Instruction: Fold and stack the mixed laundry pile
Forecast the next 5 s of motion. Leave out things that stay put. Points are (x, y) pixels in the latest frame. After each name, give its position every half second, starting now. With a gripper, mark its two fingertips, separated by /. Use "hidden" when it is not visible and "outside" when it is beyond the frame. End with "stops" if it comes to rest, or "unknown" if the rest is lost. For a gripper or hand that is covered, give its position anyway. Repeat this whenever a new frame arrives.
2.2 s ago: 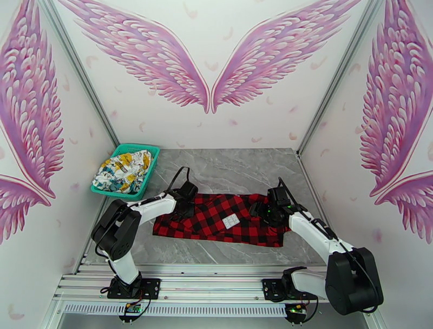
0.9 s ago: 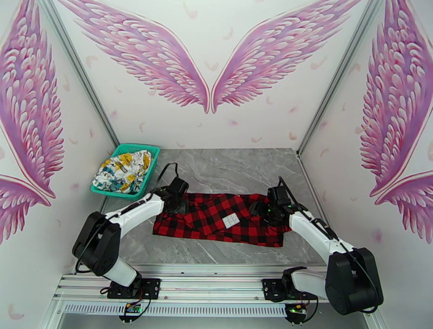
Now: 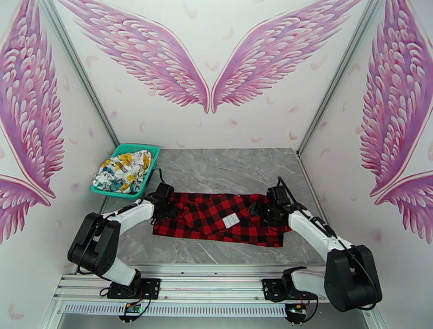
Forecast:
left gripper: (174, 220)/(170, 221) (171, 219)/(168, 219) (173, 220)/(169, 221) (173, 218)/(169, 219) (173, 217)/(170, 218) (175, 218)/(172, 219) (185, 215)/(182, 215) (189, 213)/(186, 213) (186, 203)/(183, 204) (181, 194)/(178, 196) (176, 196)/(173, 198)
right gripper: (250, 212)/(253, 215) (250, 212)/(253, 215) (250, 212)/(252, 215) (250, 212)/(252, 215) (250, 212)/(252, 215) (249, 212)/(252, 215) (249, 211)/(252, 215) (249, 211)/(252, 215) (249, 209)/(252, 212) (251, 205)/(254, 208) (257, 201)/(260, 203)

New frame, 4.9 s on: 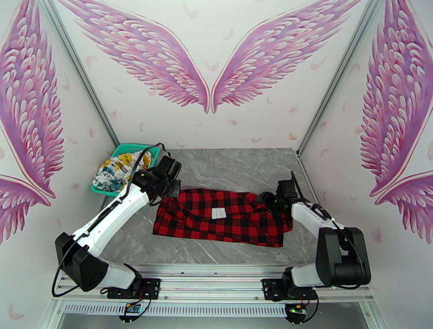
left gripper: (176, 196)/(173, 198) (177, 196)/(174, 198) (178, 197)/(174, 198) (177, 203)/(174, 204) (177, 214)/(174, 216) (181, 217)/(179, 220) (177, 204)/(173, 205) (170, 202)/(167, 204) (183, 203)/(180, 204) (186, 205)/(183, 206) (194, 215)/(191, 217)
right gripper: (256, 200)/(259, 203) (261, 201)/(264, 203) (265, 198)/(268, 202) (272, 198)/(274, 201) (272, 200)/(274, 203) (271, 201)/(273, 204) (271, 201)/(273, 204) (269, 201)/(272, 204) (261, 201)/(264, 205) (256, 206)/(258, 210) (247, 183)/(249, 185)

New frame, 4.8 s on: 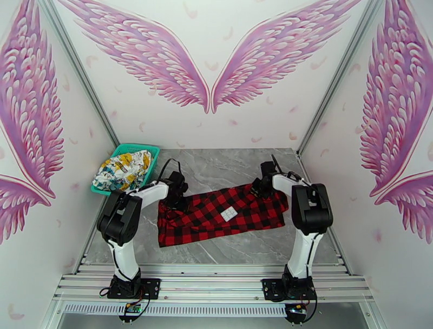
red and black plaid shirt: (221, 213) (225, 216) (226, 216) (227, 212) (228, 203) (229, 198) stops
left gripper: (186, 211)/(183, 212) (206, 223)/(203, 225) (205, 225)/(202, 228) (202, 222)/(199, 226) (208, 215)/(206, 219) (207, 208)/(205, 211) (200, 207)/(198, 211) (191, 200)/(190, 203) (183, 202)/(181, 205) (192, 207)/(191, 211) (200, 215)/(199, 219)
right gripper: (252, 191)/(254, 194) (239, 170)/(242, 173) (240, 183)/(243, 185) (242, 192)/(245, 195) (236, 179)/(241, 182) (231, 196)/(235, 200) (231, 224)/(235, 228) (229, 217)/(234, 217) (214, 244)/(219, 242) (219, 233)/(223, 232) (222, 231)/(227, 232)

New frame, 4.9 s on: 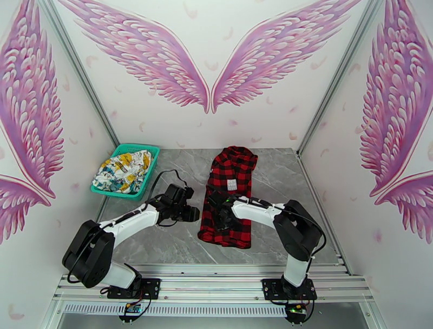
red and black plaid shirt: (229, 198) (230, 199) (231, 200) (231, 200) (232, 202) (234, 203) (236, 203) (237, 202) (237, 190) (237, 184) (236, 183)
left gripper: (199, 213)/(198, 217) (205, 222)/(203, 227) (211, 230)/(209, 237) (210, 235)/(208, 240) (211, 239)/(209, 242) (215, 238)/(213, 241) (217, 236)/(216, 240) (219, 230)/(217, 233) (222, 199)/(221, 203) (223, 175)/(222, 178) (222, 170)/(221, 173)
right gripper: (219, 229)/(223, 230) (231, 235)/(240, 240) (243, 240)/(256, 249) (248, 242)/(256, 248) (251, 245)/(255, 248) (254, 244)/(257, 247) (258, 243)/(261, 247) (259, 236)/(261, 239) (255, 205)/(258, 208) (253, 181)/(256, 184) (248, 175)/(251, 179)

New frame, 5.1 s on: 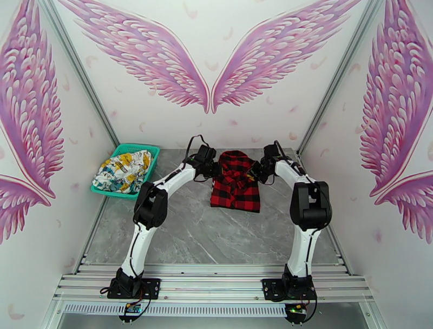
left gripper: (222, 169)/(221, 172) (221, 168)/(218, 172) (223, 169)/(218, 175) (227, 180)/(223, 186) (229, 193)/(224, 198) (230, 189)/(225, 194) (232, 179)/(227, 184) (230, 174)/(226, 179) (229, 175)/(225, 181) (220, 191)/(216, 196) (217, 200)/(212, 206)
right gripper: (247, 173)/(250, 177) (248, 169)/(254, 178) (249, 172)/(257, 183) (245, 182)/(255, 191) (239, 178)/(248, 189) (238, 166)/(247, 176) (241, 165)/(250, 175) (246, 184)/(255, 193) (248, 196)/(258, 204) (251, 200)/(262, 211) (252, 202)/(262, 214)

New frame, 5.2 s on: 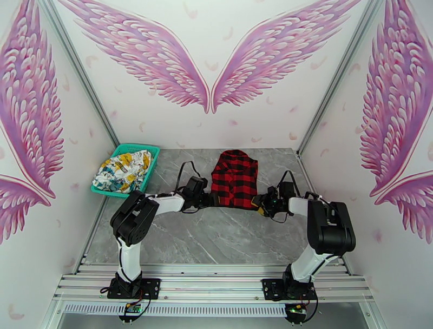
red and black plaid shirt: (235, 181) (235, 182) (235, 186) (234, 196) (235, 185) (234, 180) (233, 177) stops
left gripper: (219, 200)/(214, 206) (219, 201)/(216, 205) (217, 206)/(215, 209) (215, 215)/(214, 219) (221, 189)/(219, 191) (220, 171)/(219, 173) (220, 160)/(218, 162) (217, 153)/(212, 161) (216, 157)/(209, 166) (216, 167)/(211, 173) (218, 177)/(214, 181)
right gripper: (252, 202)/(260, 213) (253, 203)/(258, 211) (254, 209)/(257, 214) (255, 221)/(258, 225) (257, 195)/(259, 199) (256, 178)/(258, 181) (253, 167)/(256, 171) (252, 161)/(257, 170) (250, 162)/(257, 171) (249, 165)/(255, 173) (256, 169)/(259, 174)

